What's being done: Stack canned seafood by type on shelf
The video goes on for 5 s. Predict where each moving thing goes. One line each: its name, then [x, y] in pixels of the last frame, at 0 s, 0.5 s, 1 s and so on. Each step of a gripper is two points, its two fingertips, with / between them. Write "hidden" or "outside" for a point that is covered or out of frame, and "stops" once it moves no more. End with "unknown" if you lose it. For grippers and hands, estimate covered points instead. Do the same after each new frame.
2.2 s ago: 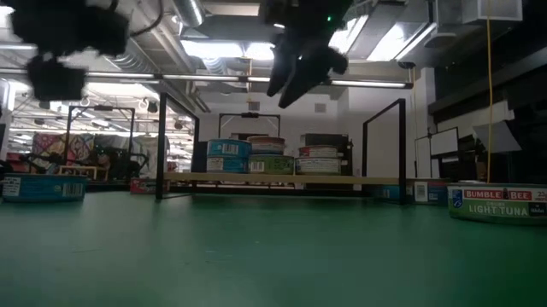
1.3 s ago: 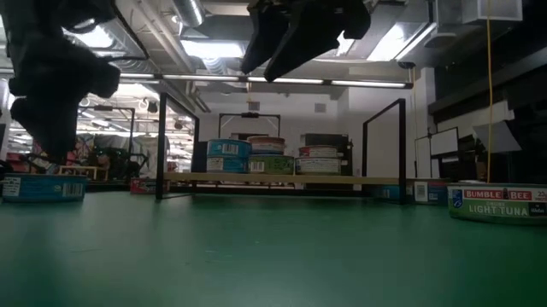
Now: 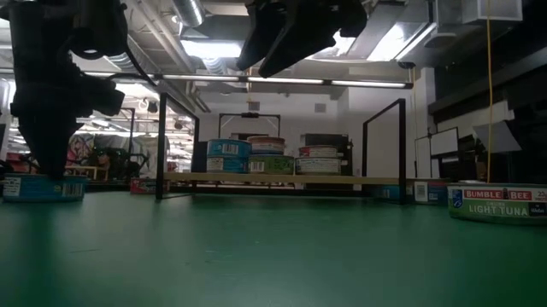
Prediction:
blue seafood can: [44, 188] [44, 188] [73, 187] [111, 176] [136, 168] [146, 164] [165, 155] [202, 143] [229, 103] [232, 104] [227, 120]
robot's left gripper: [49, 183]/[50, 184] [51, 184]/[51, 184] [82, 173]/[82, 173] [124, 146]/[124, 146] [140, 131]/[141, 131] [152, 120]/[152, 120] [147, 117]/[147, 112] [145, 124]/[146, 105] [147, 120]/[147, 104] stops
robot's right gripper: [262, 75]/[240, 69] [262, 75]/[240, 69] [241, 83]/[223, 75] [196, 131]/[183, 112] [174, 160]/[164, 131] [172, 160]/[164, 135] [179, 160]/[174, 147] [227, 157]/[217, 143] [249, 91]/[243, 79] [241, 101]/[240, 92] [236, 119]/[236, 110]

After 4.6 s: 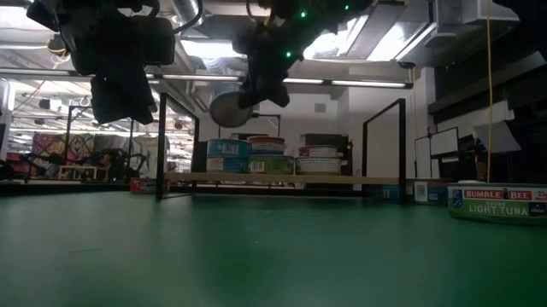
blue seafood can: [232, 107] [226, 124] [227, 125] [228, 127] [231, 127] [230, 127] [232, 133] stops
robot's left gripper: [148, 121]/[147, 105] [149, 120]/[149, 105] [149, 121]/[149, 105] [149, 121]/[149, 105] [149, 121]/[149, 105] [149, 121]/[149, 105] [150, 120]/[150, 104] [177, 57]/[173, 35] [219, 5]/outside [243, 12]/outside [244, 22]/[237, 1]
robot's right gripper: [241, 106]/[240, 97] [236, 123]/[236, 114] [238, 128]/[237, 117] [241, 134]/[238, 118] [248, 142]/[243, 125] [246, 128]/[241, 112] [258, 135]/[250, 119] [274, 102]/[267, 87] [364, 68]/[347, 71] [539, 75]/[478, 88] outside/[527, 158]

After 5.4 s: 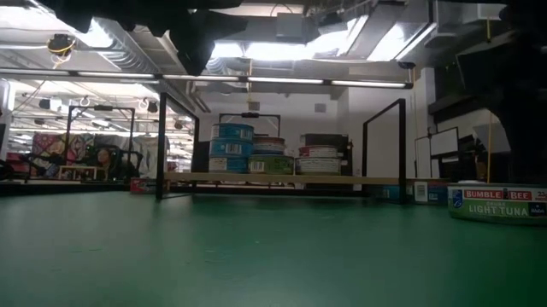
green Bumble Bee tuna can: [500, 204] [492, 203] [476, 202] [457, 201] [421, 199] [388, 195] [375, 189] [365, 182] [355, 176] [353, 151] [355, 114]
robot's left gripper: [245, 24]/[239, 3] [246, 24]/[240, 4] [276, 26]/[272, 9] [353, 63]/[354, 56] [367, 146]/[368, 153] [366, 145]/[359, 171] [355, 163]/[344, 193] [353, 163]/[343, 193] [347, 169]/[343, 184] [350, 164]/[347, 179] [354, 107]/[358, 120]
robot's right gripper: outside/[533, 172] outside/[532, 192] [513, 195]/[513, 194] [490, 192]/[490, 192] [432, 186]/[432, 186] [388, 181]/[388, 181] [365, 158]/[365, 158] [338, 137]/[338, 137] [341, 136]/[341, 136] [370, 125]/[365, 128] [396, 77]/[389, 74]

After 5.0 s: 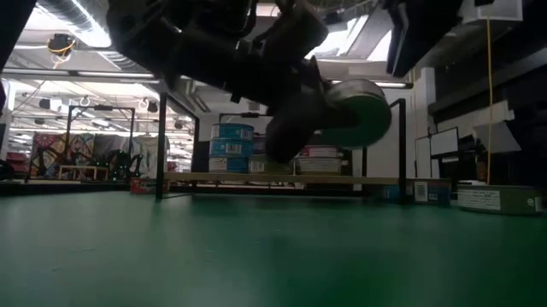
green Bumble Bee tuna can: [355, 114] [343, 123] [332, 131] [323, 137] [319, 139] [317, 142] [318, 146] stops
robot's left gripper: [354, 107]/[358, 120] [339, 112]/[343, 122] [324, 131]/[327, 143] [321, 133]/[326, 143] [318, 136]/[324, 147] [318, 134]/[327, 148] [322, 137]/[334, 146] [335, 122]/[349, 130] [356, 111]/[372, 117] [354, 124]/[370, 129] [353, 125]/[369, 130]
robot's right gripper: [396, 77]/[389, 74] [410, 65]/[403, 63] [422, 93]/[414, 87] [419, 92]/[411, 87] [424, 94]/[415, 89] [428, 94]/[419, 91] [436, 96]/[425, 93] [464, 98]/[450, 95] [497, 148]/[482, 148] [518, 191]/[503, 186] [509, 200]/[497, 194]

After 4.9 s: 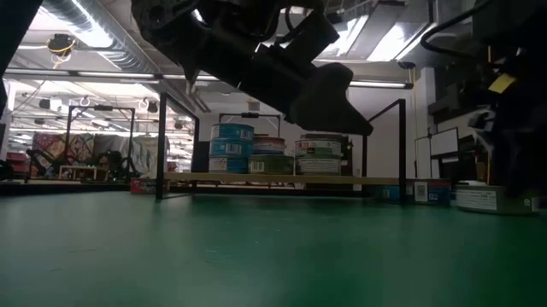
olive green seafood can: [497, 200] [485, 199] [466, 199] [449, 193] [433, 186] [417, 179] [415, 178] [413, 176] [409, 170] [385, 143] [304, 103]
robot's left gripper: [353, 125]/[369, 130] [353, 125]/[369, 130] [353, 125]/[369, 131] [369, 123]/[380, 128] [383, 130]/[381, 153] [386, 123]/[382, 149] [406, 139]/[405, 171] [402, 154]/[400, 185] [399, 163]/[399, 179] [376, 131]/[378, 146] [297, 83]/[297, 96]
robot's right gripper: [515, 201]/[501, 195] [495, 194]/[493, 193] [477, 191]/[477, 191] [439, 167]/[439, 167] [420, 148]/[420, 148] [420, 148]/[420, 148] [418, 146]/[418, 146] [416, 142]/[416, 142] [413, 136]/[411, 140] [461, 112]/[445, 120] [474, 90]/[453, 99]

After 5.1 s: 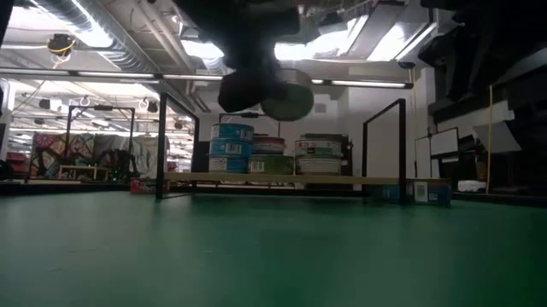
olive green seafood can: [287, 96] [277, 116] [268, 136] [270, 137] [271, 138] [271, 143] stops
robot's left gripper: [286, 85]/[285, 98] [267, 114]/[268, 125] [269, 126]/[270, 137] [272, 130]/[272, 142] [271, 129]/[273, 144] [276, 136]/[275, 150] [286, 128]/[288, 141] [306, 108]/[310, 119] [312, 98]/[314, 110] stops
robot's right gripper: [474, 91]/[453, 99] [473, 90]/[452, 98] [471, 90]/[450, 98] [471, 91]/[450, 99] [473, 93]/[452, 100] [473, 93]/[453, 101] [492, 117]/[473, 119] [472, 135]/[460, 130] [465, 167]/[455, 161] [448, 173]/[440, 168] [443, 177]/[434, 172]

